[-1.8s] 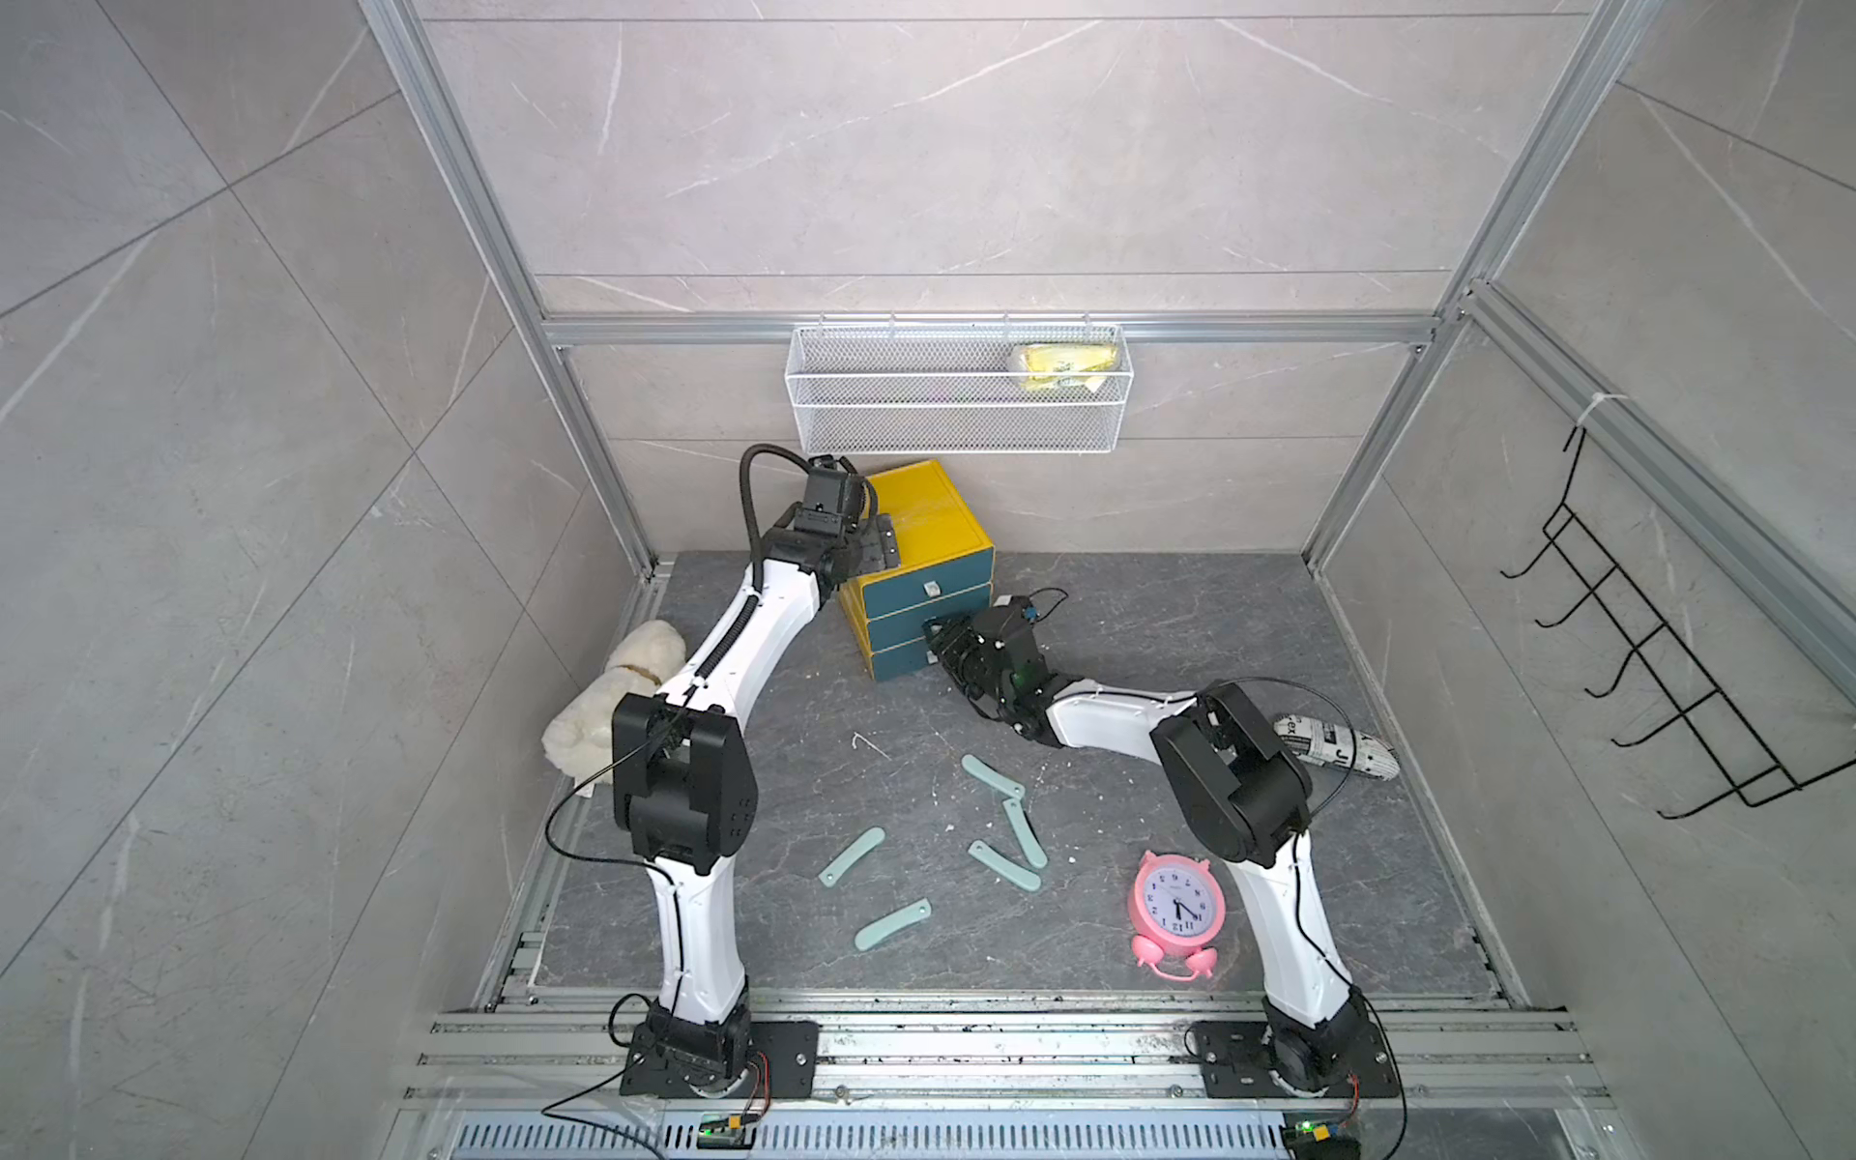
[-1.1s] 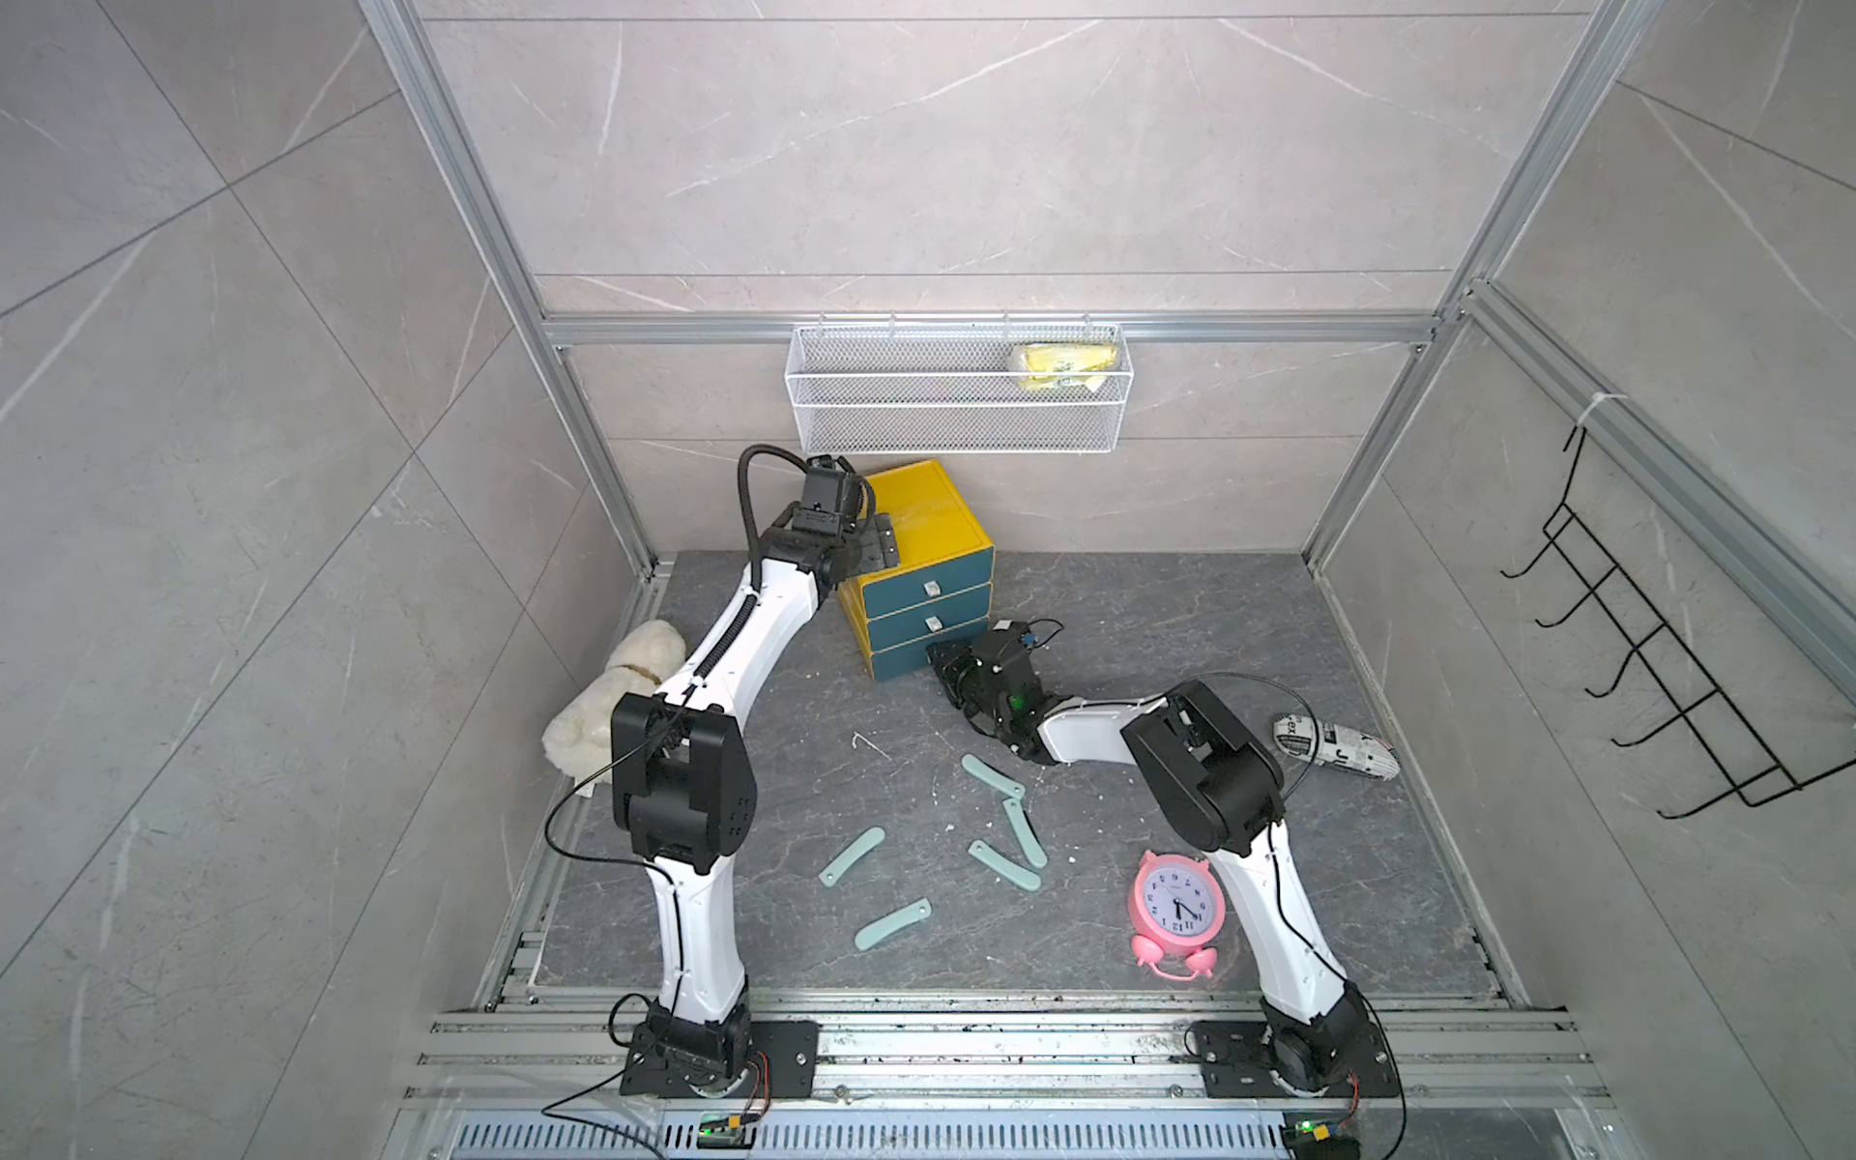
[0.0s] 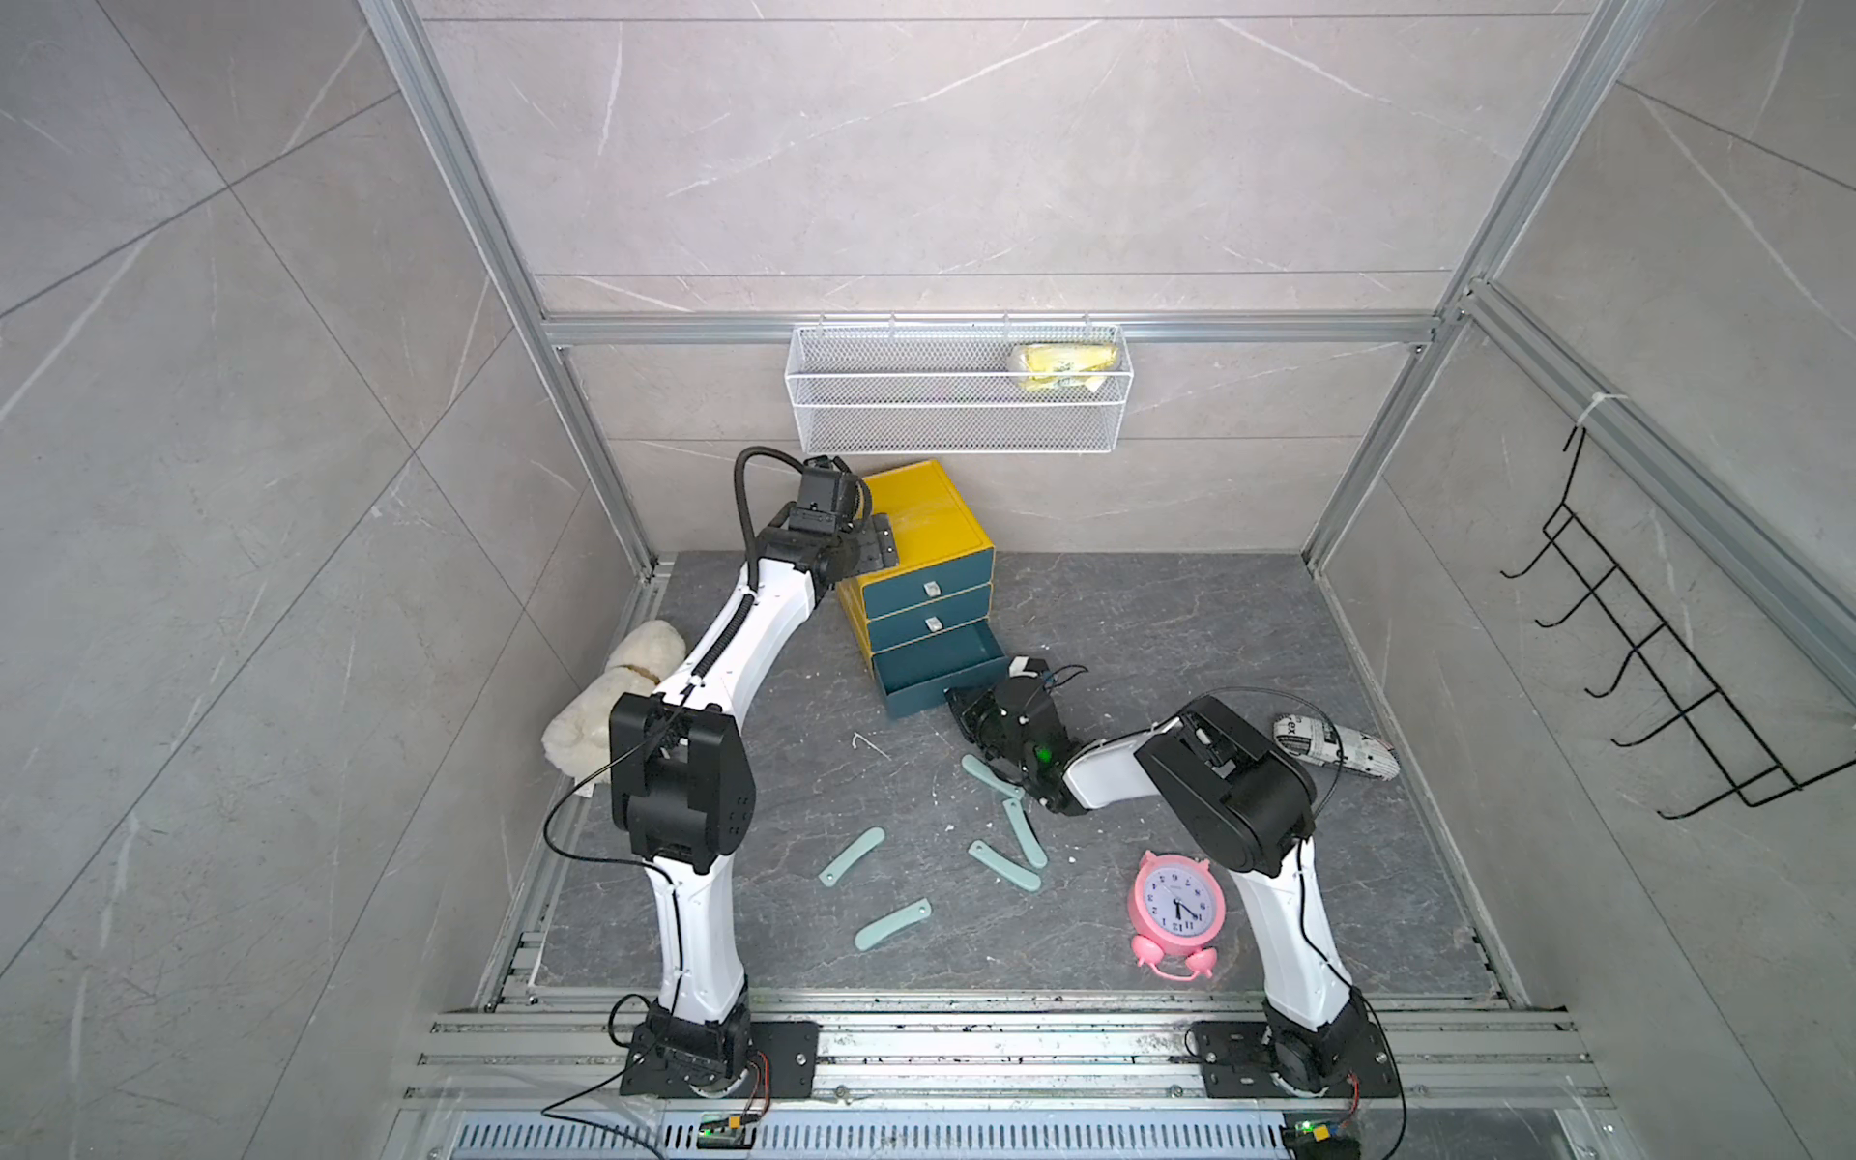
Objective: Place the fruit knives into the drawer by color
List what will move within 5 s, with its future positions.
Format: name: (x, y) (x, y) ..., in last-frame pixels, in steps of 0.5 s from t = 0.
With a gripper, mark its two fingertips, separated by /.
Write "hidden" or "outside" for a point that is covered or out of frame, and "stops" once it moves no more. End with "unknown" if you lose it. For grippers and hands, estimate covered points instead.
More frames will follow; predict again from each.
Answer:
mint green fruit knife: (1003, 864) (1003, 864) (1003, 864) (1003, 864) (1003, 864) (1003, 864) (986, 796) (968, 727) (950, 667) stops
robot's left gripper: (828, 557)/(888, 542) (828, 557)/(889, 542) (818, 561)/(881, 542) (789, 576)/(855, 545) (810, 710)/(865, 672) (813, 733)/(867, 695) (813, 735)/(867, 697) (817, 744)/(870, 707) (817, 761)/(872, 726) (825, 791)/(885, 759) (825, 834)/(893, 814)
robot's right gripper: (948, 694)/(949, 695) (951, 707)/(960, 723) (962, 692)/(975, 718) (964, 716)/(996, 726) (979, 862)/(1014, 845) (982, 877)/(1013, 857) (983, 879)/(1000, 864) (963, 851)/(977, 841) (944, 646)/(958, 650) (932, 649)/(957, 666) (962, 688)/(990, 700)

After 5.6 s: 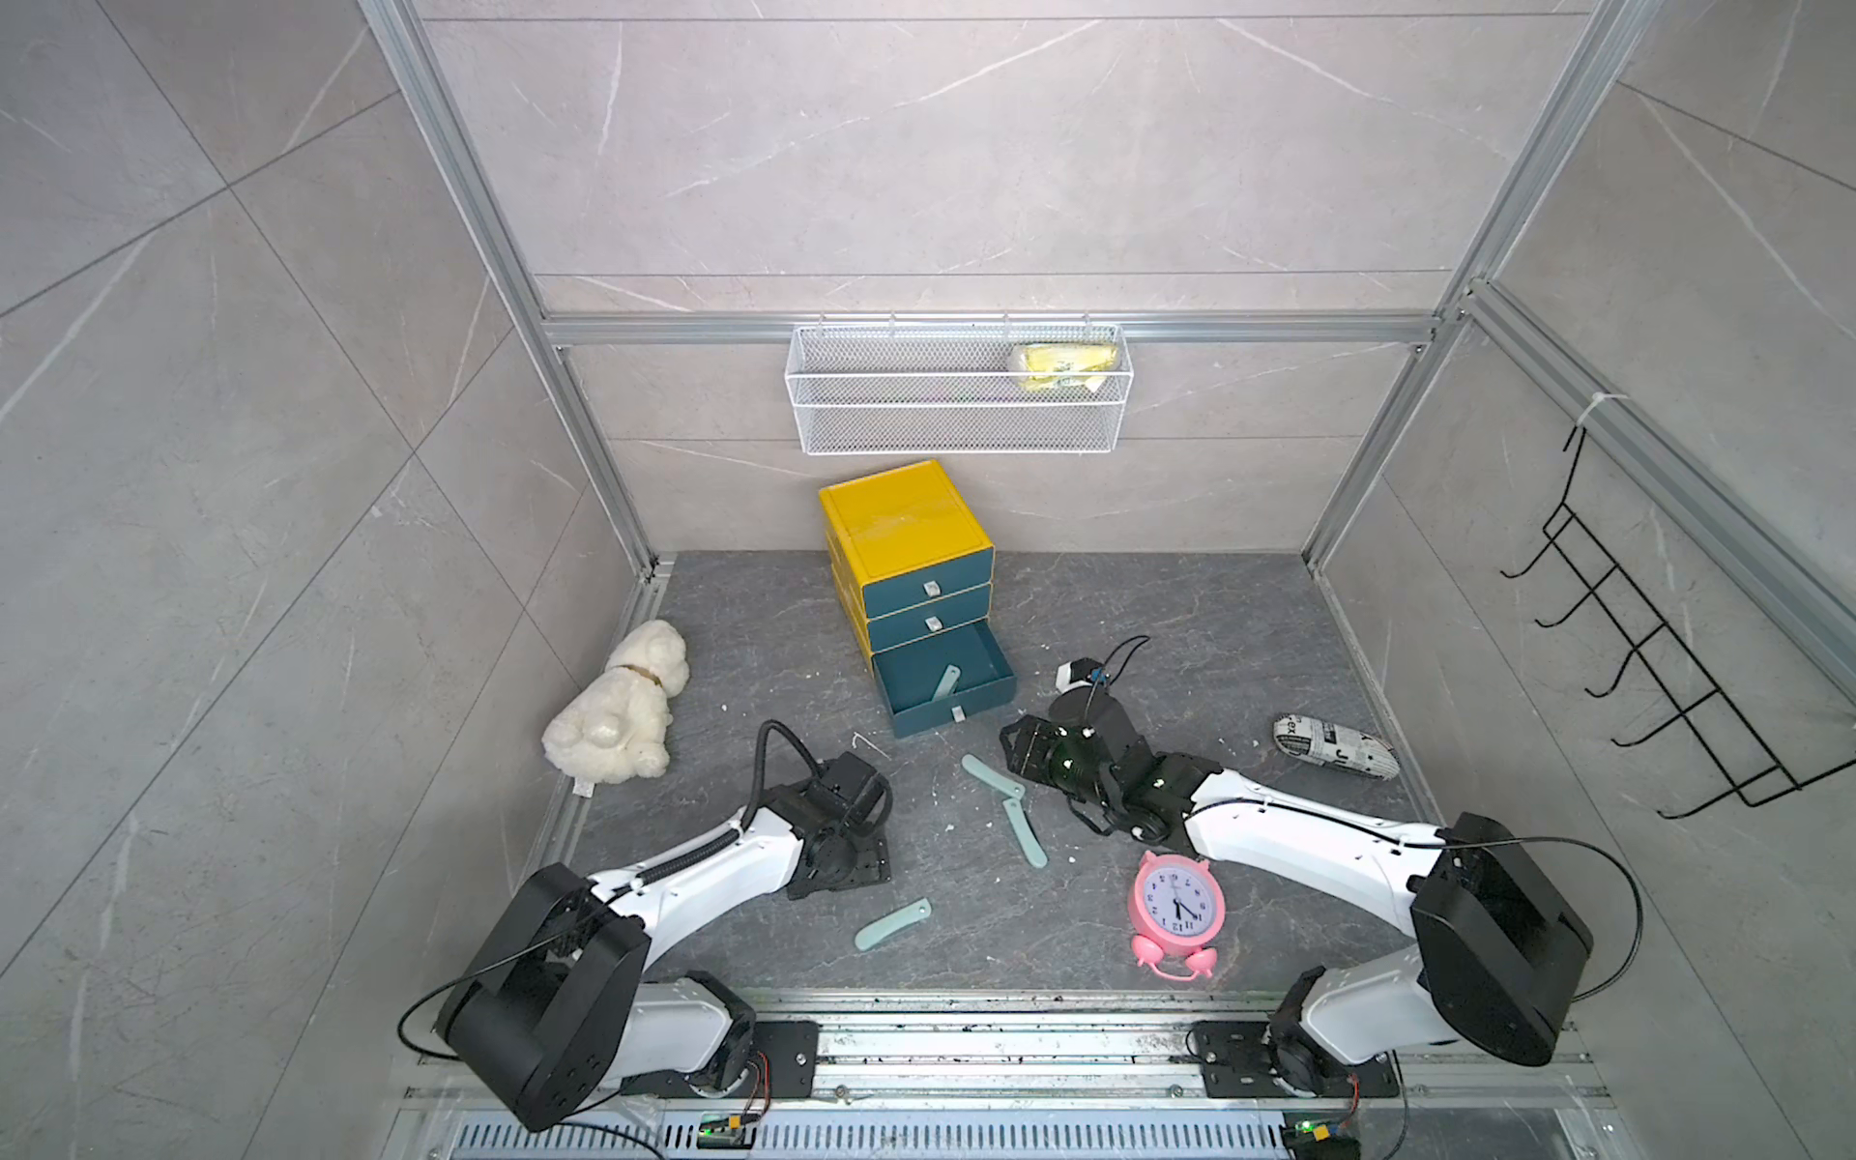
mint green fruit knife: hidden hidden (873, 858) (892, 805) (916, 739) (940, 673) hidden hidden (919, 684) stops
mint green fruit knife: (1024, 832) (1024, 832) (1024, 832) (1024, 832) (1024, 832) (1024, 832) (1024, 832) (1024, 832) (1024, 832) (1018, 809) (954, 658)
robot's left gripper: (821, 878)/(878, 866) (832, 856)/(891, 850) (866, 841)/(890, 839) (864, 827)/(884, 826) (897, 706)/(918, 706) (914, 648)/(936, 652) (895, 658)/(952, 665) (858, 764)/(931, 755) (836, 804)/(907, 789) stops
robot's right gripper: (1002, 733)/(1032, 743) (1018, 733)/(1049, 743) (1030, 725)/(1059, 737) (1031, 726)/(1060, 738) (1030, 726)/(1058, 738) (1031, 737)/(1061, 748) (1021, 776)/(1058, 781) (1001, 832)/(1036, 822) (1012, 834)/(1034, 826) (1002, 802)/(1017, 797) (947, 652)/(961, 657)

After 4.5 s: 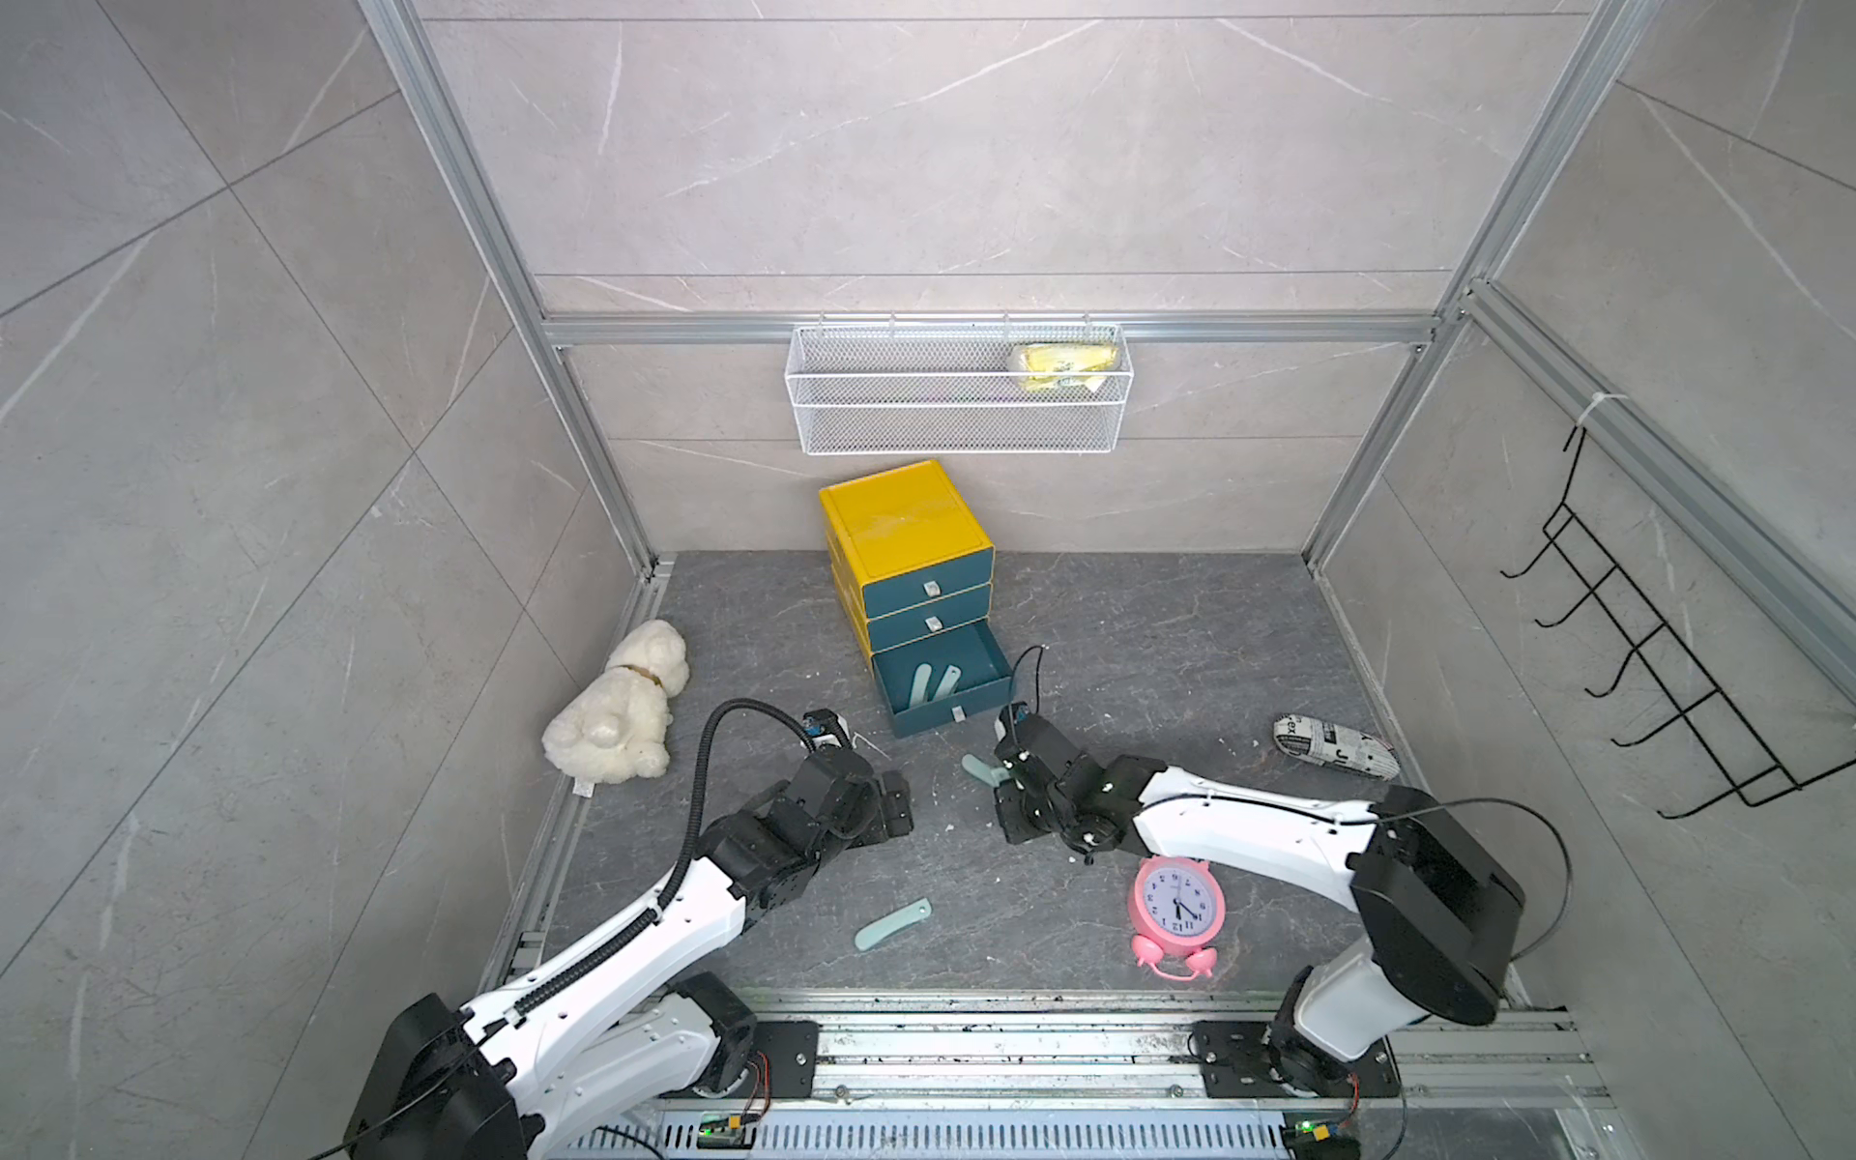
mint green fruit knife: (1018, 809) (954, 658) (956, 665) stops
robot's left gripper: (834, 803)/(905, 788) (823, 804)/(895, 787) (822, 813)/(894, 798) (837, 853)/(910, 844) (847, 910)/(922, 921) (856, 923)/(926, 937) (873, 914)/(909, 918) (878, 909)/(905, 913) (863, 897)/(908, 902) (861, 936)/(897, 938) (870, 930)/(891, 932)
robot's right gripper: (1002, 802)/(1017, 797) (947, 652)/(961, 657) (938, 647)/(957, 664) (954, 661)/(982, 680) (1002, 698)/(1034, 712) (1009, 698)/(1040, 713) (1020, 699)/(1051, 715) (1024, 701)/(1056, 717) stops

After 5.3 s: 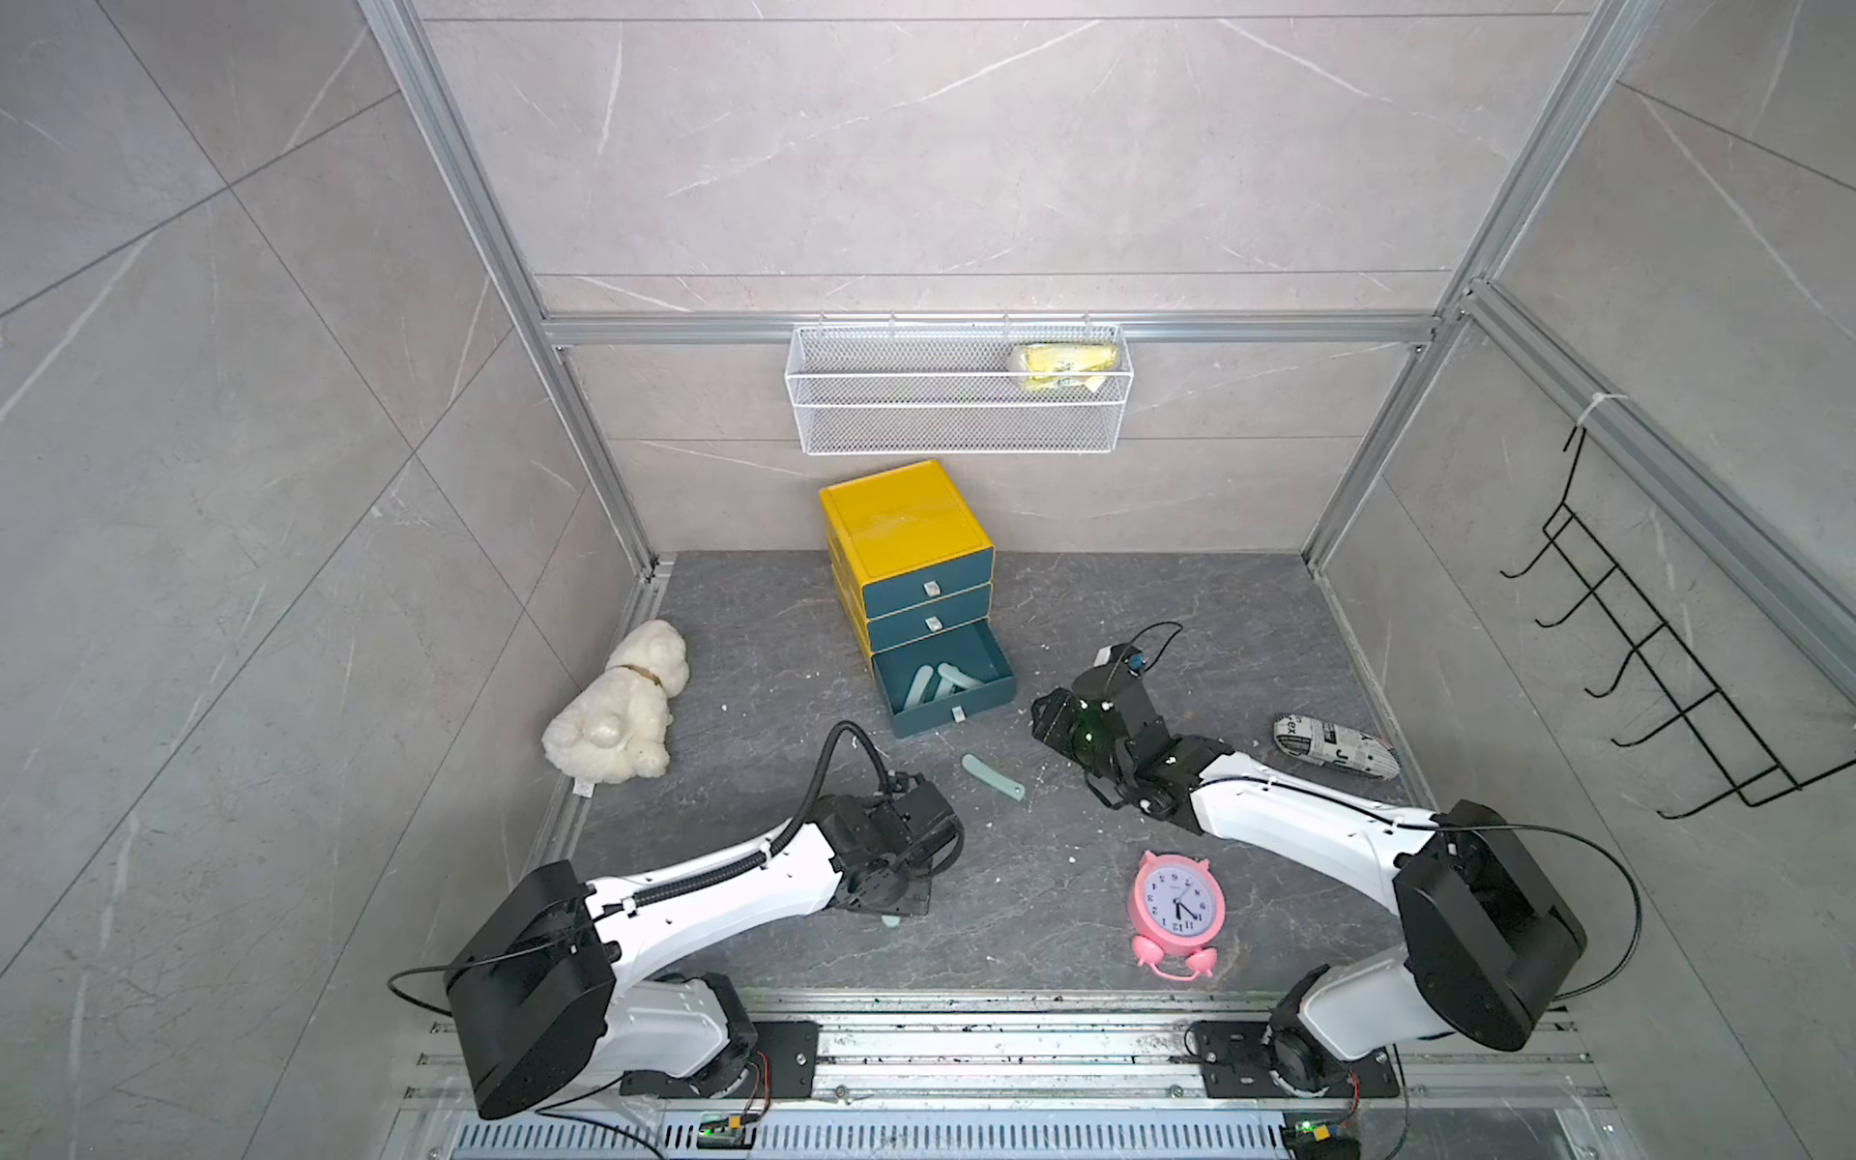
mint green fruit knife: (893, 893) hidden (950, 677) (945, 681) hidden (914, 687) stops
mint green fruit knife: (992, 777) (992, 777) (992, 777) (992, 777) (992, 777) (992, 777) (989, 786) (986, 789) (987, 792) (989, 795) (974, 705)
robot's left gripper: (883, 887)/(903, 888) (899, 707)/(918, 707) (924, 654)/(941, 657) (905, 660)/(955, 671) (909, 667)/(981, 671) (840, 781)/(915, 774) (834, 790)/(909, 781) (828, 792)/(903, 783) (819, 793)/(896, 784) stops
robot's right gripper: (1034, 704)/(1064, 721) (1037, 706)/(1066, 724) (1036, 715)/(1064, 733) (1034, 719)/(1066, 737) (996, 705)/(1035, 713) (973, 732)/(1011, 732) (961, 788)/(993, 779) (970, 794)/(999, 777) (967, 789)/(986, 779) (980, 782)/(993, 776) (959, 688)/(974, 687)

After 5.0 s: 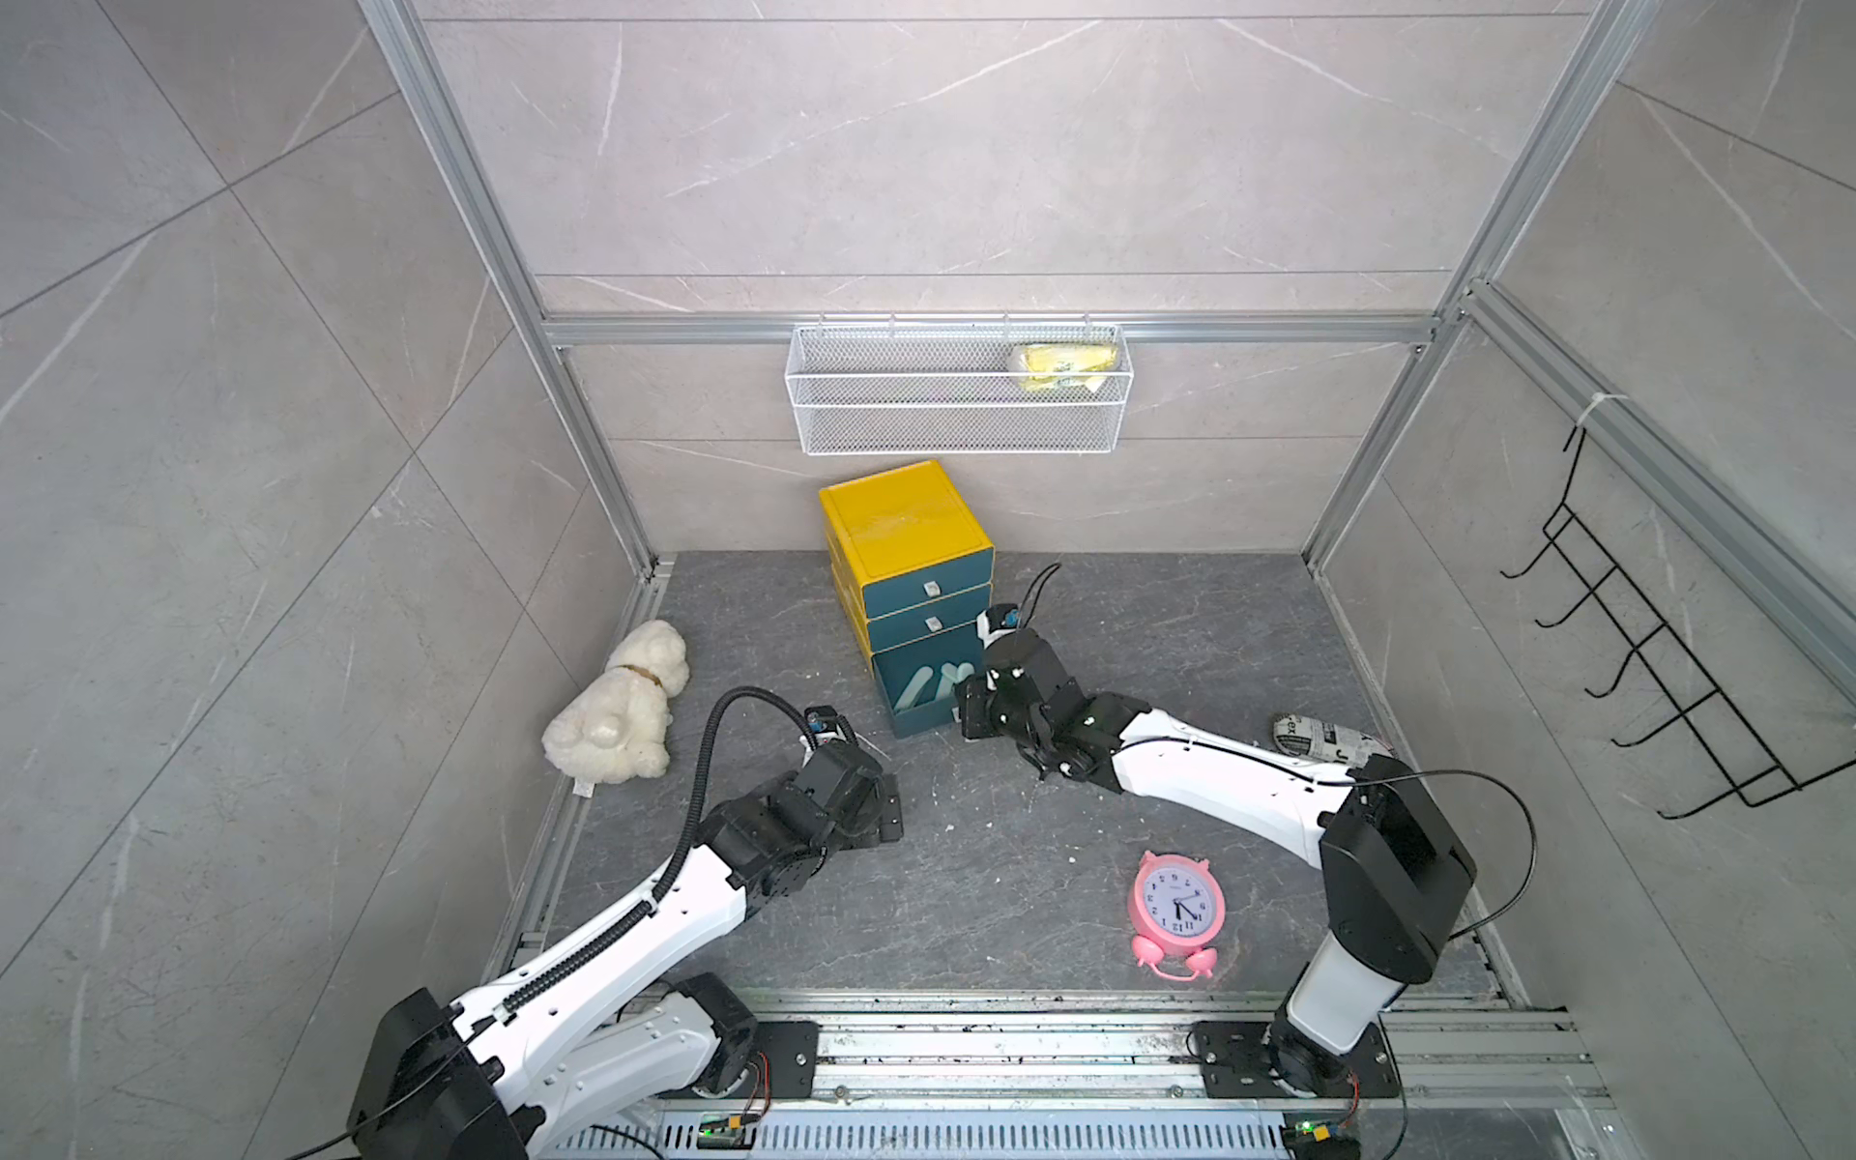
teal bottom drawer: (942, 679) (942, 679) (942, 679) (942, 679) (942, 679) (942, 679) (940, 674) (933, 657) (925, 641) stops
mint green fruit knife: (974, 705) (942, 681) (939, 685) (937, 687) (937, 687) (937, 687) (934, 678) hidden hidden hidden hidden
robot's left gripper: (812, 804)/(889, 794) (810, 806)/(887, 795) (810, 808)/(887, 797) (804, 737)/(883, 720) (792, 573)/(868, 549) (802, 560)/(873, 552) stops
robot's right gripper: (959, 688)/(974, 687) (942, 641)/(954, 648) (936, 644)/(956, 660) (934, 639)/(963, 660) (963, 678)/(998, 703) (963, 697)/(991, 726) (954, 703)/(973, 733) (928, 664)/(938, 698) (922, 649)/(925, 684) (926, 651)/(928, 687) (966, 685)/(978, 722)

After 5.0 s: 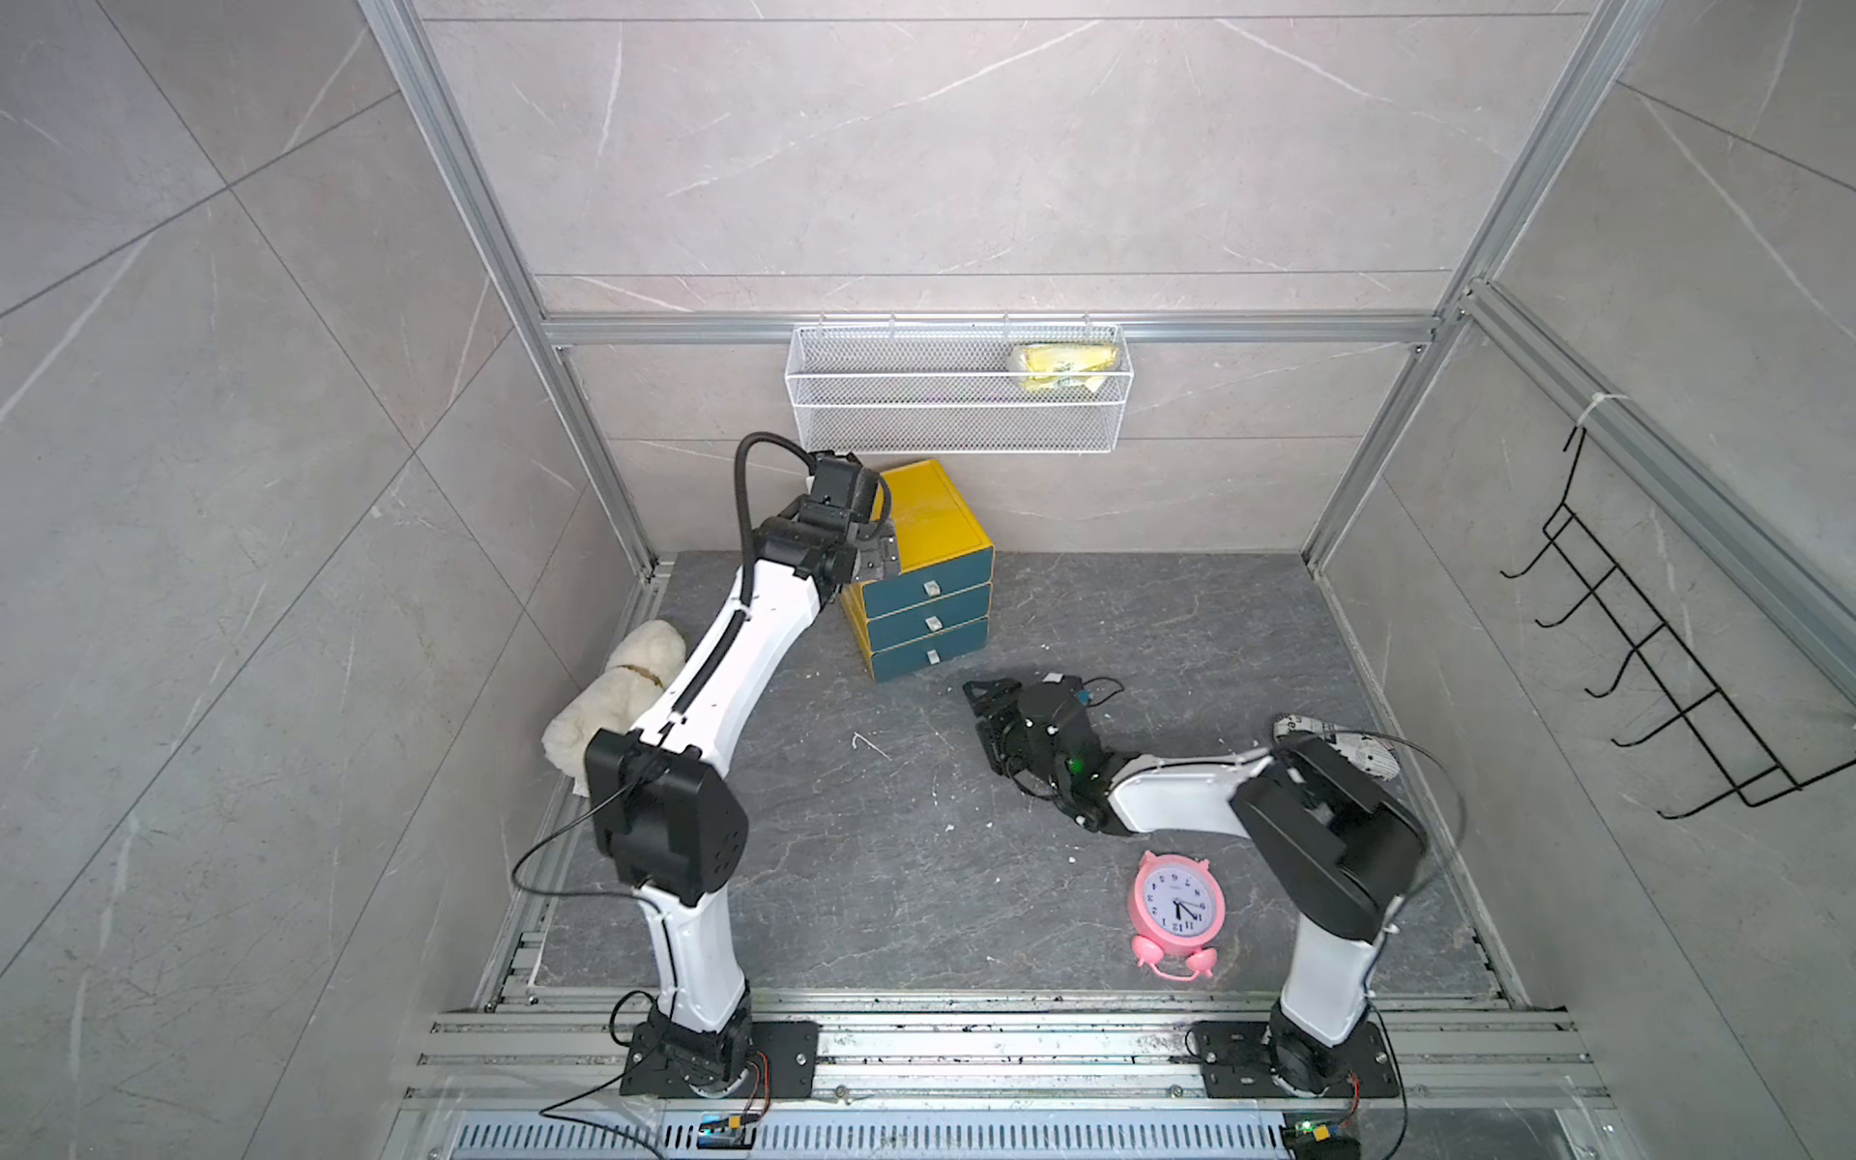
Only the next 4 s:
robot's left gripper: (803, 558)/(876, 547) (770, 610)/(848, 595) (704, 676)/(778, 669) (700, 729)/(769, 722) stops
robot's right gripper: (966, 685)/(978, 723) (1012, 679)/(1055, 697) (1064, 664)/(1136, 670) (1150, 639)/(1228, 654) (1205, 665)/(1283, 679) (1208, 690)/(1286, 700) (1187, 707)/(1261, 713) stops

